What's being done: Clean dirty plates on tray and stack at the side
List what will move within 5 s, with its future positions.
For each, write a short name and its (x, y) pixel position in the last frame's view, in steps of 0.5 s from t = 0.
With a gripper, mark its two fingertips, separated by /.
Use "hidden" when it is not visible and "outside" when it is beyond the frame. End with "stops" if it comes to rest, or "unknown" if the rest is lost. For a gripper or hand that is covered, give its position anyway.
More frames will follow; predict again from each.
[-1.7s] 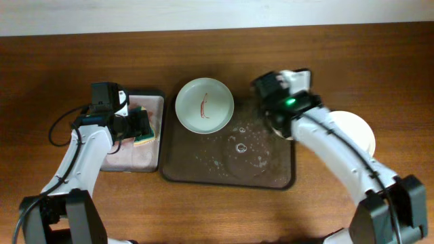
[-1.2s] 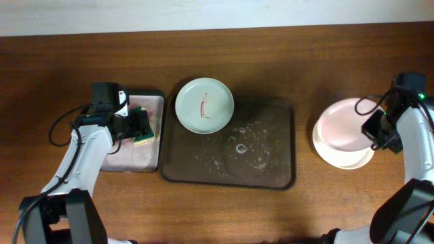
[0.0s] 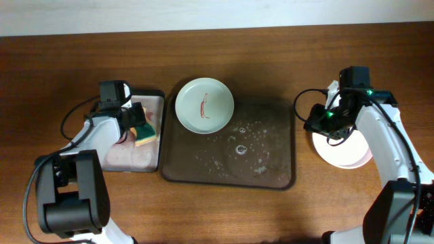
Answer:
pale green plate: (204, 106) (204, 106) (204, 106) (204, 106) (203, 106) (210, 127) (216, 136) stops
green and yellow sponge: (143, 127) (145, 127) (147, 128) (149, 128) (149, 128) (149, 128) (146, 130) (143, 122) (140, 113) (130, 102) (116, 91)
robot's left gripper: (128, 116)/(141, 113) (140, 113)/(140, 113) (133, 138)/(153, 137) (133, 139)/(153, 138) (133, 139)/(153, 137) (133, 139)/(153, 137) (133, 130)/(152, 128) (144, 133)/(157, 132) (149, 135)/(149, 135) (130, 108)/(130, 108) (117, 100)/(117, 100)
robot's right gripper: (305, 127)/(317, 131) (285, 122)/(298, 124) (250, 108)/(268, 106) (237, 97)/(252, 95) (222, 107)/(231, 107) (237, 126)/(238, 127) (242, 138)/(245, 139) stops

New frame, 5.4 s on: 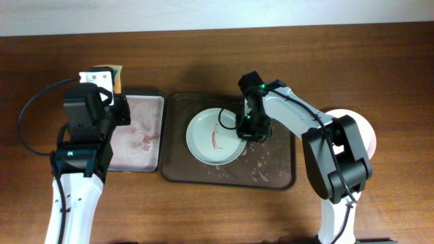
green and yellow sponge: (107, 83) (106, 82) (119, 99) (157, 122) (197, 121) (209, 123) (205, 118) (200, 113) (203, 115) (210, 121) (202, 117)
robot's left gripper: (113, 94)/(113, 94) (111, 91)/(111, 91) (123, 113)/(123, 113) (145, 124)/(145, 124) (200, 123)/(200, 123) (216, 131)/(216, 131) (215, 135)/(215, 135) (196, 130)/(196, 130) (213, 118)/(213, 118) (212, 125)/(212, 125) (199, 119)/(199, 119)

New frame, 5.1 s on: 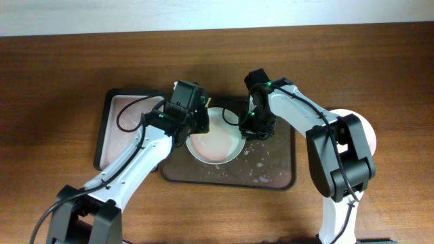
pale green plate: (216, 136) (217, 138) (230, 131) (241, 123) (242, 113) (253, 107) (272, 107) (277, 110) (276, 111) (274, 112) (272, 111)
green and yellow sponge: (200, 116) (166, 118) (144, 121) (140, 128) (141, 132) (141, 132) stops
robot's left gripper: (199, 119)/(199, 119) (167, 121)/(167, 121) (136, 122)/(136, 122) (141, 132)/(141, 132) (142, 133)/(142, 133) (142, 134)/(142, 134) (132, 134)/(145, 133) (139, 141)/(140, 141) (127, 134)/(149, 131) (132, 124)/(144, 122) (125, 121)/(148, 119)
robot's right gripper: (244, 137)/(247, 138) (243, 141)/(243, 141) (261, 123)/(261, 123) (269, 121)/(269, 121) (263, 104)/(263, 104) (267, 99)/(267, 99) (302, 106)/(302, 106) (306, 112)/(306, 112) (305, 113)/(305, 113) (304, 114)/(304, 114) (302, 114)/(302, 114)

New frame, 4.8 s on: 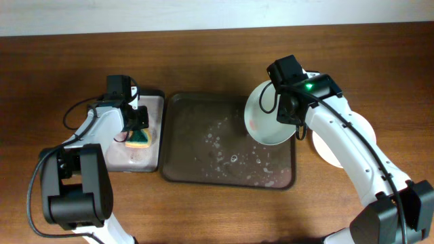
pale green plate: (273, 113) (285, 106) (311, 101) (306, 108) (290, 106) (269, 99) (248, 92) (294, 101) (335, 125) (345, 139) (344, 138)
robot's left gripper: (138, 121)/(138, 121) (117, 122)/(148, 119) (120, 132)/(151, 128) stops
robot's right gripper: (303, 115)/(303, 115) (299, 109)/(300, 109) (365, 126)/(365, 126) (350, 123)/(350, 124) (307, 110)/(307, 110) (268, 91)/(268, 91) (267, 91)/(267, 91) (319, 105)/(320, 105) (372, 155)/(372, 155) (341, 133)/(350, 141) (299, 131)/(308, 132)

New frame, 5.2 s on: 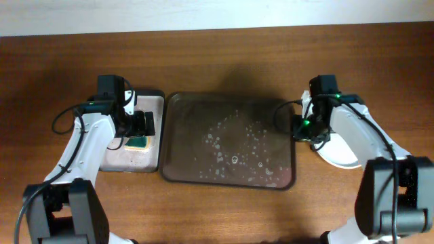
green and yellow sponge: (138, 134) (138, 134) (137, 134) (136, 133) (132, 133) stops
large dark brown tray: (229, 140) (228, 140) (227, 140) (225, 140) (221, 139) stops
small soapy water basin: (131, 130) (130, 130) (129, 130) (127, 130) (124, 130) stops
robot's left gripper: (120, 131)/(151, 127) (120, 131)/(151, 127) (120, 131)/(152, 128) (120, 131)/(152, 128) (120, 131)/(152, 128) (117, 120)/(150, 116) (115, 130)/(150, 126) (106, 156)/(145, 155) stops
robot's right gripper: (293, 137)/(300, 138) (293, 145)/(300, 146) (289, 141)/(294, 142) (283, 137)/(289, 138) (278, 137)/(284, 138) (285, 109)/(302, 111) (297, 120)/(331, 122) (320, 154)/(360, 155) (326, 156)/(368, 157) (332, 147)/(377, 147) (315, 139)/(355, 136)

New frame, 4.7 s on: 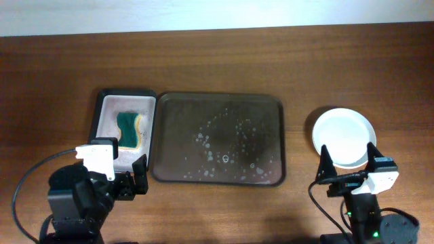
robot's left gripper: (105, 157)/(145, 157) (105, 157)/(145, 157) (105, 157)/(145, 157) (105, 157)/(145, 157) (103, 159)/(144, 160) (119, 152)/(156, 157) stops
robot's right gripper: (324, 145)/(367, 143) (309, 142)/(346, 138) (300, 149)/(336, 144) stops

